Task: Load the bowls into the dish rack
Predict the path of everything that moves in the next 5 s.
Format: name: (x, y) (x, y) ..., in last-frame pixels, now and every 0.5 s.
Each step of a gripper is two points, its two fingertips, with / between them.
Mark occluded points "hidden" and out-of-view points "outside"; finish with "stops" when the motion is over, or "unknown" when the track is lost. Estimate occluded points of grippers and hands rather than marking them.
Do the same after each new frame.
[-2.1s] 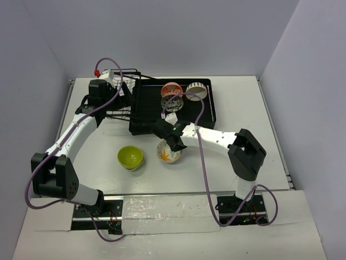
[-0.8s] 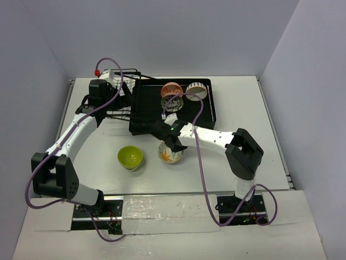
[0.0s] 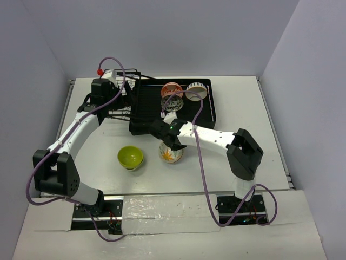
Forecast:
white bowl with orange flower: (171, 152) (170, 152) (168, 153) (167, 152) (168, 149) (169, 147) (172, 141) (175, 124) (186, 106) (193, 103) (195, 109)
robot's right gripper: (182, 145)/(184, 144) (180, 145)/(182, 144) (177, 145)/(178, 145) (176, 145)/(176, 145) (177, 143)/(178, 143) (178, 140)/(178, 140) (181, 134)/(182, 134) (186, 120)/(186, 120) (198, 100)/(199, 100) (204, 98)/(204, 98) (206, 107)/(206, 107)

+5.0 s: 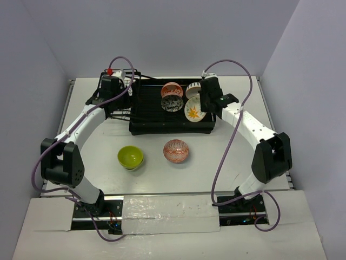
white bowl with orange flower: (195, 109) (195, 109) (196, 109) (197, 108) (194, 107) (192, 106) (186, 105) (178, 104) (174, 106) (172, 104) (171, 102)
robot's right gripper: (206, 106)/(206, 106) (206, 109)/(207, 109) (207, 108)/(208, 108) (209, 109)/(209, 109) (212, 104)/(212, 104) (206, 103)/(206, 103) (198, 96)/(198, 96) (189, 94)/(189, 94) (183, 100)/(183, 100) stops

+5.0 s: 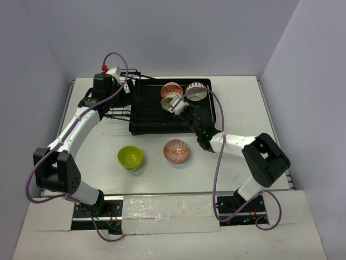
white bowl with orange flower: (171, 102) (170, 108) (170, 109) (170, 110) (171, 111) stops
robot's right gripper: (181, 99)/(181, 99) (180, 106)/(180, 106) (178, 108)/(178, 108) (180, 111)/(180, 111) (179, 112)/(181, 110) (179, 110)/(184, 106) (183, 111)/(188, 109) (183, 134)/(188, 133) (183, 156)/(187, 155) (184, 159)/(189, 158) (186, 155)/(191, 155)

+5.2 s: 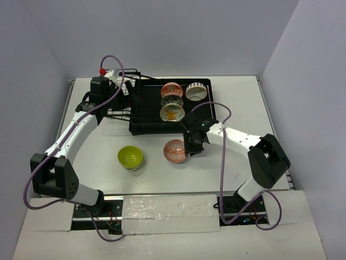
red geometric patterned bowl: (176, 151) (177, 151) (176, 150) (176, 147) (178, 142) (192, 128) (202, 111) (200, 100) (197, 97) stops
robot's right gripper: (186, 155)/(191, 155) (187, 151)/(189, 151) (187, 146)/(188, 146) (187, 145)/(187, 145) (189, 138)/(190, 138) (203, 126)/(203, 126) (217, 107)/(217, 106) (214, 94)/(214, 94) (209, 91)/(209, 91) (210, 92)/(210, 92) (209, 95)/(210, 95)

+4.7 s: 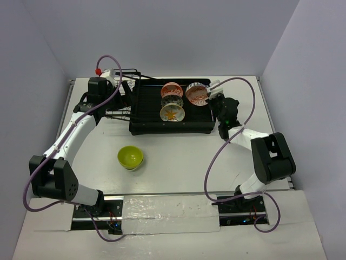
robot's left gripper: (122, 103)/(138, 99) (121, 102)/(136, 98) (120, 101)/(136, 97) (120, 101)/(136, 97) (119, 101)/(135, 97) (118, 100)/(134, 96) (118, 103)/(134, 100) stops

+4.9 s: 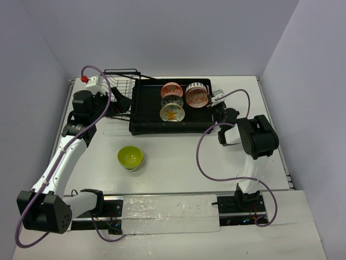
red geometric patterned bowl: (197, 97) (197, 103) (197, 104) (197, 106) stops
robot's left gripper: (116, 103)/(132, 100) (116, 102)/(131, 100) (116, 101)/(131, 99) (117, 101)/(132, 99) (117, 101)/(132, 99) (115, 101)/(130, 98) (105, 99)/(120, 95) (97, 99)/(112, 93) (96, 99)/(110, 93) stops
robot's right gripper: (209, 95)/(209, 95) (209, 100)/(209, 100) (208, 104)/(208, 104) (207, 106)/(210, 105) (207, 101)/(211, 98) (185, 96)/(189, 92) (146, 122)/(150, 119) (148, 147)/(152, 144) (145, 154)/(149, 150) (137, 149)/(141, 146) (137, 152)/(141, 149)

